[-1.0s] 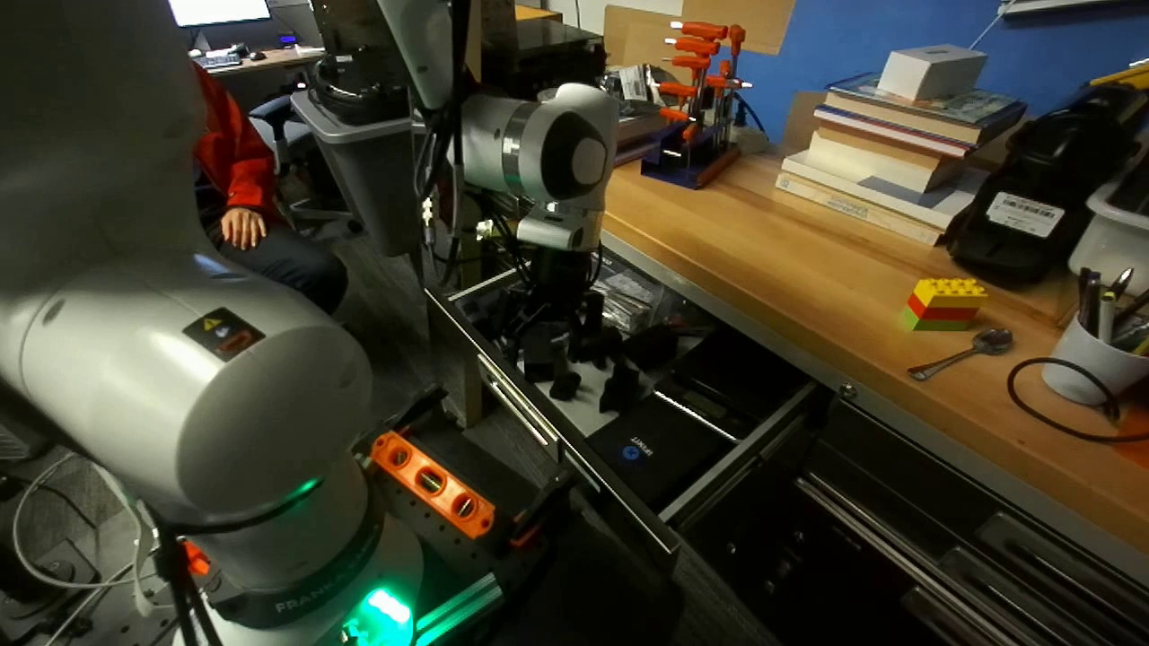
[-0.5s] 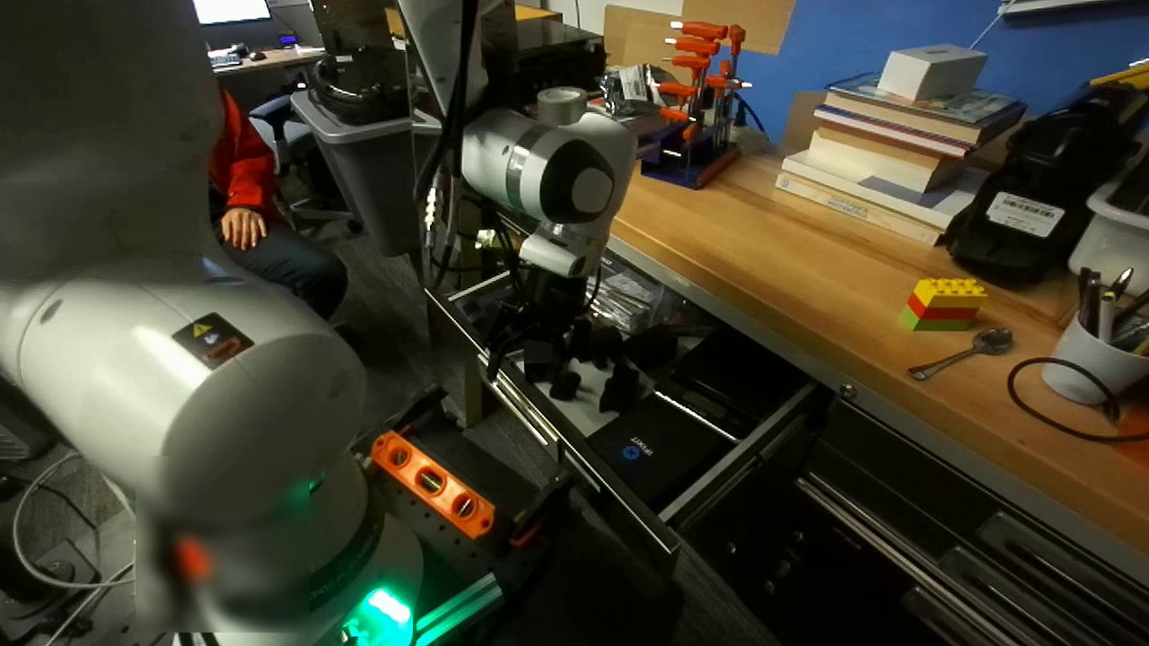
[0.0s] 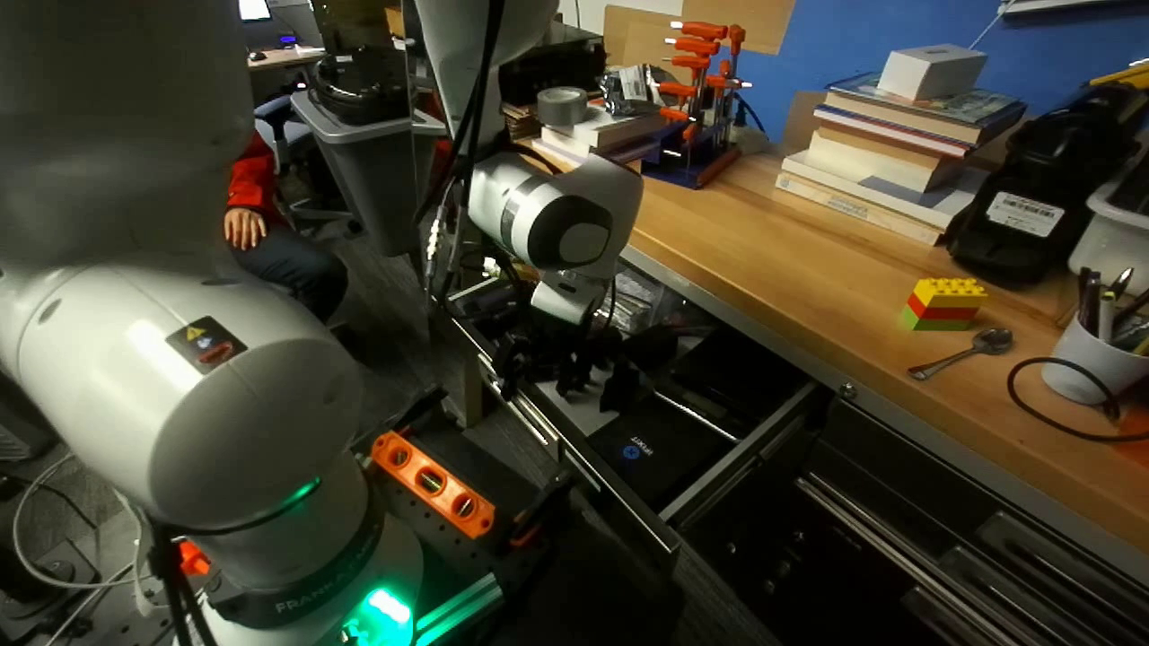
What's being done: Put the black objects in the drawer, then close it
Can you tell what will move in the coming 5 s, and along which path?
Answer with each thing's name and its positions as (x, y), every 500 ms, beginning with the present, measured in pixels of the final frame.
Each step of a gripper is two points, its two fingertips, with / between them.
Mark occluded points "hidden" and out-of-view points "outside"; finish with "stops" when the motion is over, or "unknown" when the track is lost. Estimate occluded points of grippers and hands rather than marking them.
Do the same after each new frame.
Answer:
black metal drawer: (619, 389) (648, 375) (677, 360) (703, 347) (714, 342) (715, 341) (715, 341) (715, 341) (715, 341) (722, 336) (735, 327)
small black plastic part: (566, 384) (597, 367) hidden hidden hidden hidden hidden hidden hidden hidden hidden
larger black plastic part: (619, 386) (644, 371) (673, 353) (700, 338) (711, 334) (711, 334) (711, 334) (711, 334) (711, 334) hidden hidden
gripper: (506, 398)/(556, 394) (533, 390)/(578, 367) (575, 363)/(609, 328) (604, 337)/(628, 295) (611, 316)/(629, 272) (620, 336)/(645, 289) (597, 435)/(638, 390) (548, 449)/(589, 411) (557, 374)/(587, 339) (557, 346)/(581, 316) (572, 333)/(597, 303)

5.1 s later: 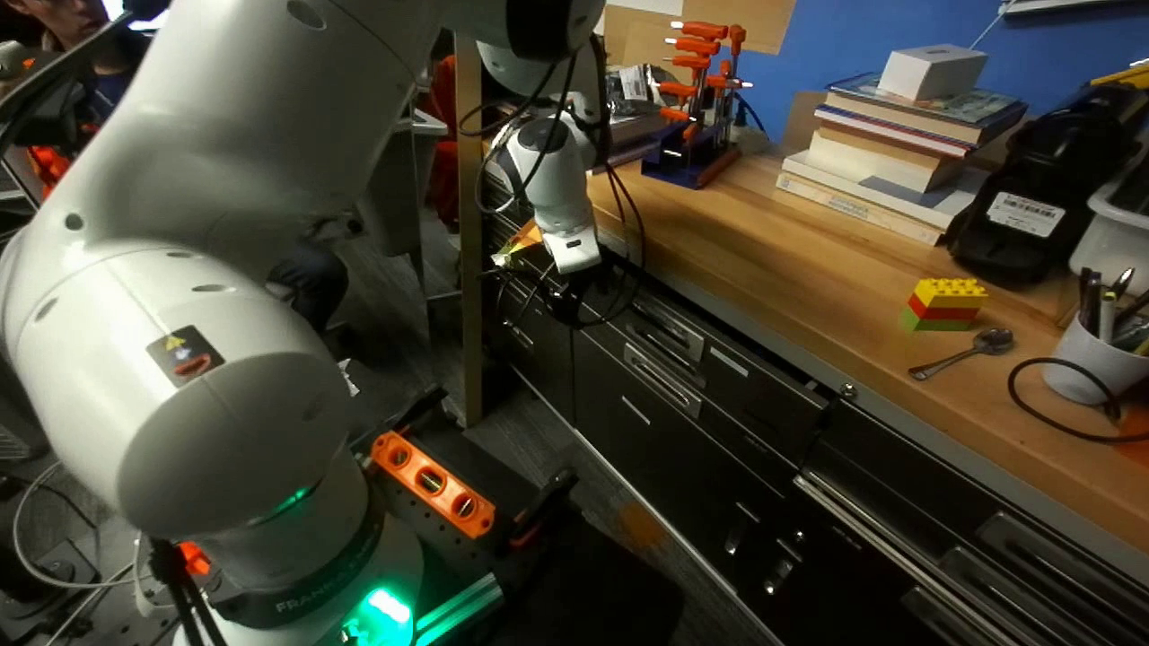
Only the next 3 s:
gripper: (576, 327)/(601, 295) (587, 316)/(610, 282) (575, 335)/(596, 300) (581, 388)/(592, 343) (638, 427)/(629, 372) (698, 371)/(661, 319) (684, 265)/(626, 225)

